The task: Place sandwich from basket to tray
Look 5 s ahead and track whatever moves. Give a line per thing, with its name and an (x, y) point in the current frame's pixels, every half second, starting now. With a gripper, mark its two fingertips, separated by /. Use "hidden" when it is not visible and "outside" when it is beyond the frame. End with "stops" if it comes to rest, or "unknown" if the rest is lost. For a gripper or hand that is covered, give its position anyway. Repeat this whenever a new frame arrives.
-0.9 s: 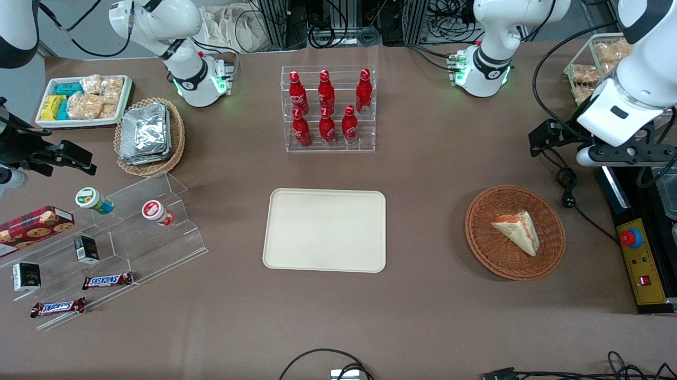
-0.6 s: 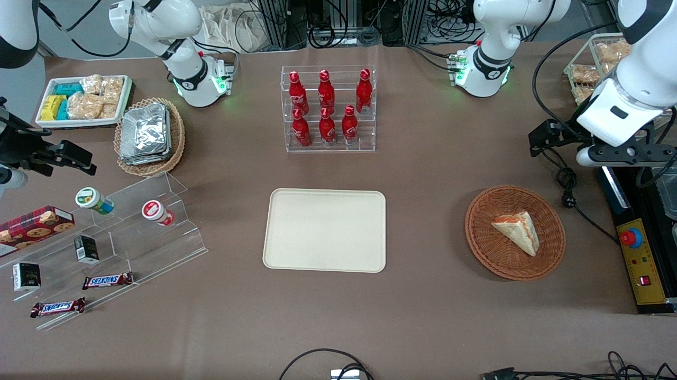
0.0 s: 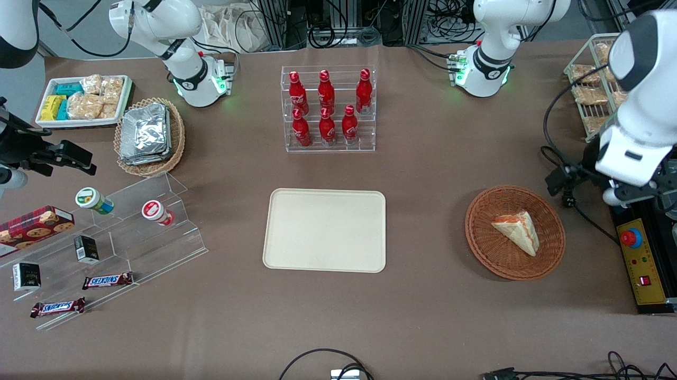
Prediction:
triangular sandwich: (517, 231) (517, 231) (517, 231) (517, 231) (516, 232) (495, 229) (463, 224) (431, 220) (391, 234) (368, 242) (370, 241)
gripper: (552, 190)/(592, 181) (542, 230)/(567, 211) (519, 235)/(539, 215) (512, 235)/(529, 215) (510, 232)/(519, 221) (515, 221)/(520, 217) (512, 203)/(518, 203) (432, 196)/(438, 197) (372, 216)/(378, 217) (370, 230)/(375, 230) (366, 228)/(379, 230)

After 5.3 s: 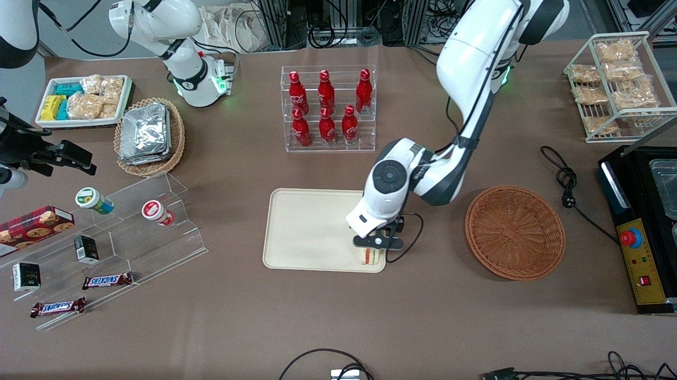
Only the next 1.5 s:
gripper: (361, 231)/(387, 233) (405, 242)/(439, 238) (493, 217)/(532, 213) (515, 187)/(556, 183)

